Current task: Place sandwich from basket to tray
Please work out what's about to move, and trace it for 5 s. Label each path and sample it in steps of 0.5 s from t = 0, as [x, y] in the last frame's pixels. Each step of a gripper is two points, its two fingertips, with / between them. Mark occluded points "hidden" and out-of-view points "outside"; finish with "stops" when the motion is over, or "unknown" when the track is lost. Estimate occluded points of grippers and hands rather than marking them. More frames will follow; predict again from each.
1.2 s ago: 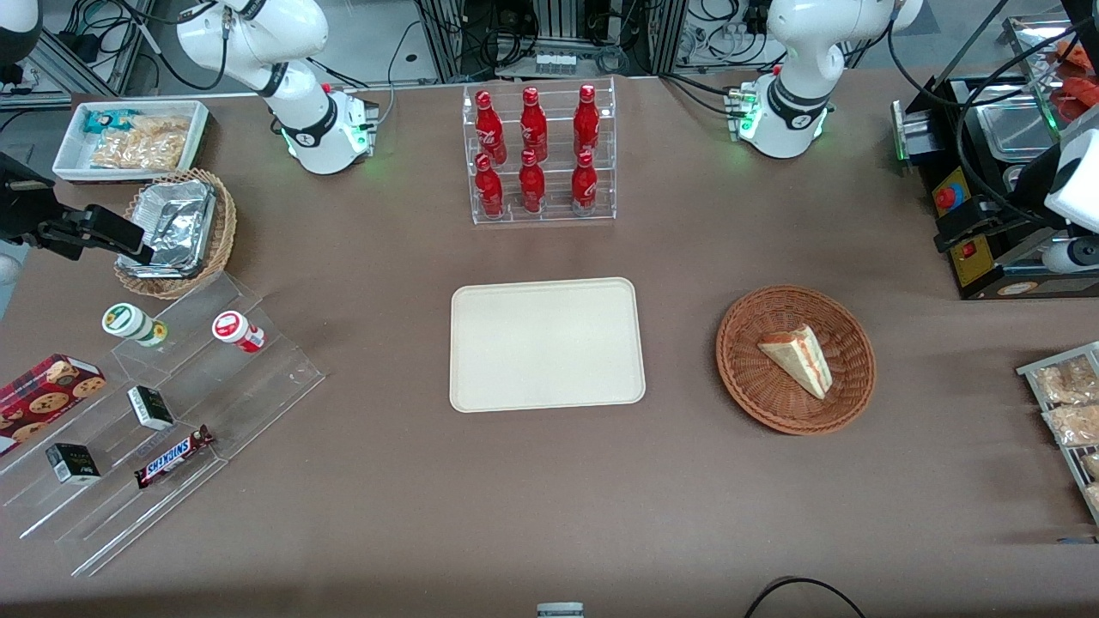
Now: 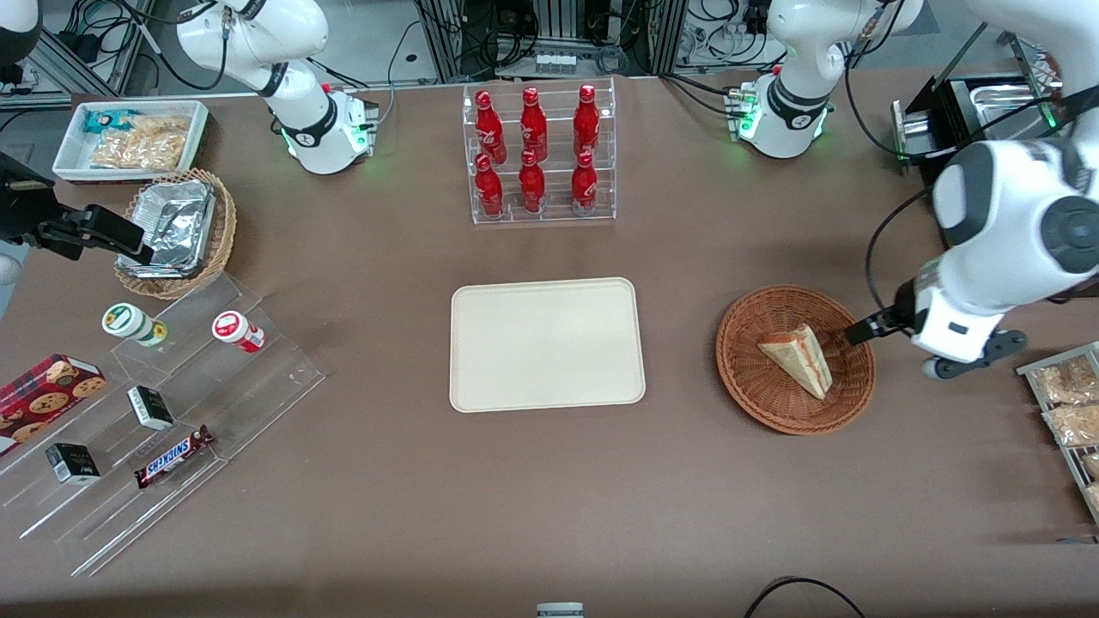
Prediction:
wedge sandwich: [799, 359] [799, 359] [799, 359] [799, 359] [804, 358] [786, 350] [706, 345] [609, 352] [555, 353] [543, 348] [541, 347]
gripper: [853, 337]/[903, 318] [805, 354]/[839, 323] [790, 355]/[822, 325] [780, 365]/[808, 338] [791, 362]/[801, 352] [801, 341]/[814, 330] [681, 326]/[698, 320] [579, 341]/[597, 337] [542, 333]/[558, 332] [532, 331]/[554, 330] [520, 333]/[567, 331]

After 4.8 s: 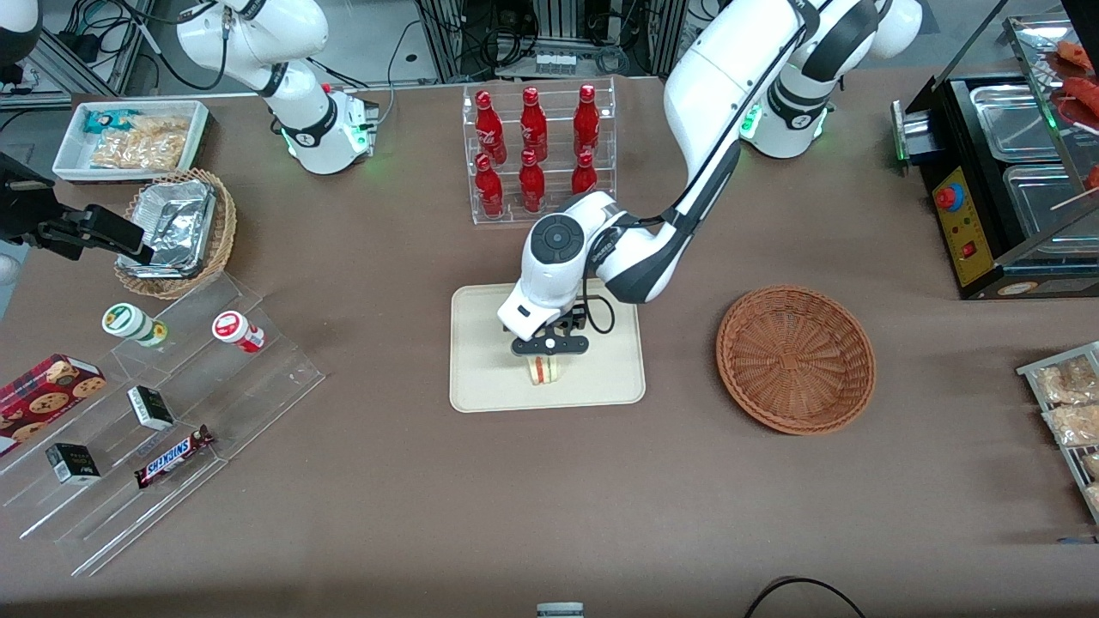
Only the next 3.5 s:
gripper: [521, 334]/[562, 333] [560, 328]/[613, 318] [715, 295]/[772, 271] [854, 244]/[920, 227] [913, 240]/[980, 227] [928, 227]/[996, 216] [920, 224]/[989, 212] [929, 238]/[1000, 230]

